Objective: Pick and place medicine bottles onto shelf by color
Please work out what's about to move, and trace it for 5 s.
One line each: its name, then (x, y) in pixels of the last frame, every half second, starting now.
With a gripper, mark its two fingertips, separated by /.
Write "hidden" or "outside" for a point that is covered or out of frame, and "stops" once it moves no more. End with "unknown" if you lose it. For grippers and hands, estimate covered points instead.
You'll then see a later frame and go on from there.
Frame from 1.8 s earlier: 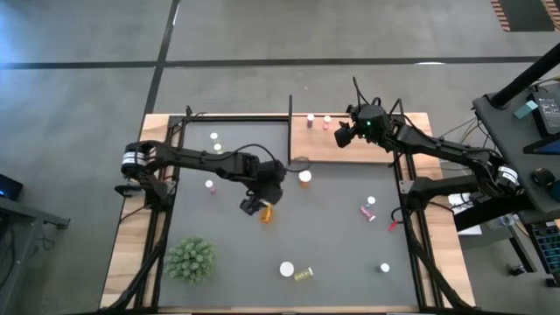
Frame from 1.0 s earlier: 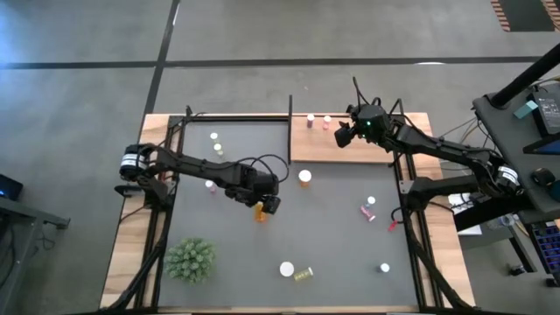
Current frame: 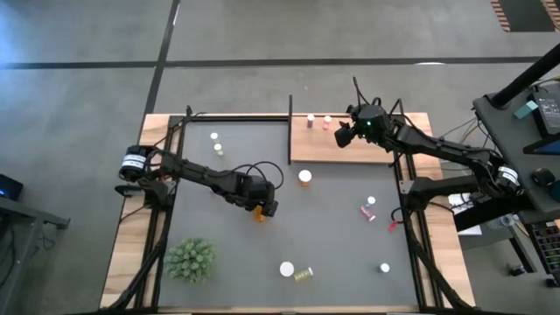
orange pill bottle with white cap: (260, 212) (260, 212) (273, 195) (285, 178) (283, 180) (282, 181) stops
robot's left gripper: (254, 206)/(268, 211) (260, 205)/(270, 210) (273, 190)/(280, 196) (285, 170)/(291, 178) (281, 172)/(286, 181) (284, 175)/(290, 183) (284, 176)/(289, 183) (281, 173)/(288, 183) (281, 163)/(291, 174) stops
robot's right gripper: (340, 122)/(349, 116) (340, 122)/(349, 116) (340, 122)/(349, 116) (340, 122)/(349, 116) (340, 122)/(349, 116) (340, 122)/(349, 116) (340, 122)/(349, 116) (340, 122)/(349, 116) (340, 122)/(349, 116) (338, 117)/(347, 111) (323, 124)/(330, 119)

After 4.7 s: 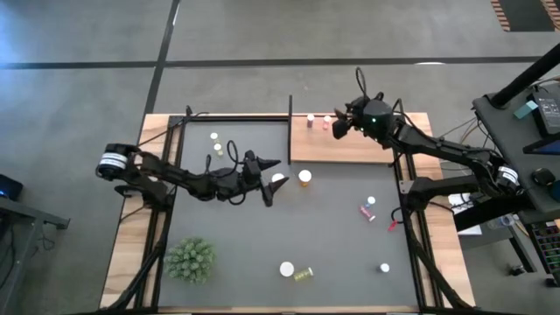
robot's right gripper: (335, 110)/(345, 104) (313, 154)/(317, 146) (303, 180)/(306, 170) (307, 182)/(308, 171) (307, 175)/(310, 164) (307, 184)/(309, 168) (303, 184)/(306, 168) (300, 184)/(303, 170) (304, 180)/(305, 170) (327, 153)/(333, 144) (342, 131)/(351, 125)

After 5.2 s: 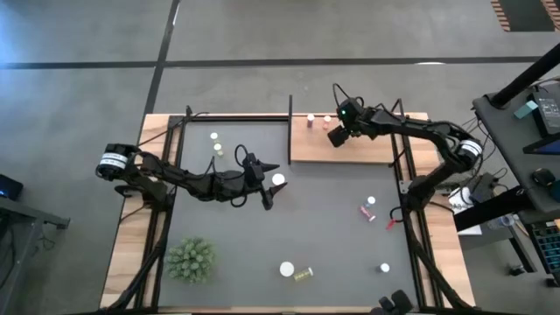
robot's left gripper: (280, 167)/(287, 182) (280, 167)/(287, 182) (280, 167)/(287, 182) (280, 167)/(287, 182) (280, 167)/(287, 182) (280, 167)/(287, 182) (280, 167)/(287, 183) (279, 171)/(286, 187) (273, 174)/(279, 190) stops
robot's right gripper: (340, 130)/(348, 124) (336, 123)/(345, 118) (338, 124)/(347, 118) (338, 124)/(346, 118) (338, 124)/(345, 119) (337, 125)/(347, 118) (343, 118)/(354, 110) (324, 147)/(331, 136) (336, 183)/(342, 172) (355, 191)/(364, 181) (361, 204)/(371, 195)

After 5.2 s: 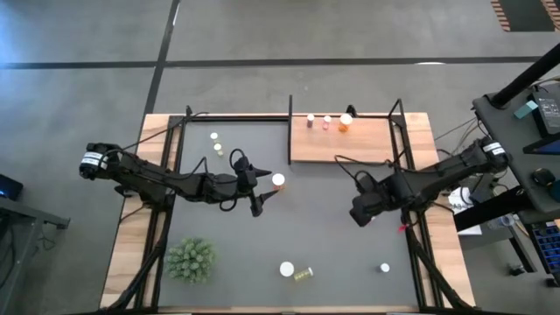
robot's right gripper: (363, 209)/(373, 201) (365, 212)/(376, 204) (370, 206)/(380, 197) (364, 203)/(374, 194) (368, 201)/(377, 192) (369, 203)/(376, 195) (369, 203)/(373, 199) (356, 193)/(360, 189) (329, 158)/(332, 153) (320, 145)/(322, 140) (316, 138)/(318, 132)

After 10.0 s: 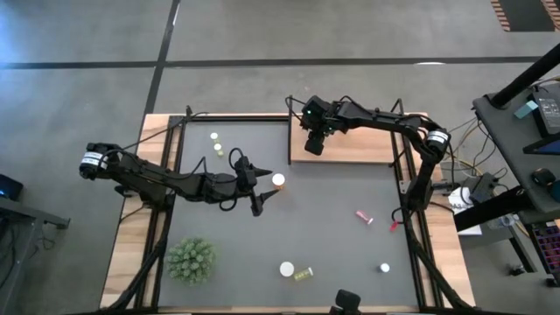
robot's left gripper: (272, 173)/(278, 189) (272, 172)/(278, 189) (272, 173)/(278, 189) (274, 171)/(280, 188) (232, 176)/(242, 188) (208, 178)/(221, 185) (206, 183)/(219, 190) (210, 185)/(219, 190) (213, 185)/(219, 189) (227, 185)/(231, 188) (282, 191)/(284, 195)
robot's right gripper: (311, 134)/(314, 128) (312, 135)/(314, 128) (314, 132)/(317, 125) (319, 126)/(323, 119) (326, 136)/(330, 129) (325, 146)/(329, 138) (324, 145)/(328, 137) (324, 145)/(328, 137) (324, 145)/(328, 137) (324, 145)/(328, 137) (322, 151)/(325, 143)

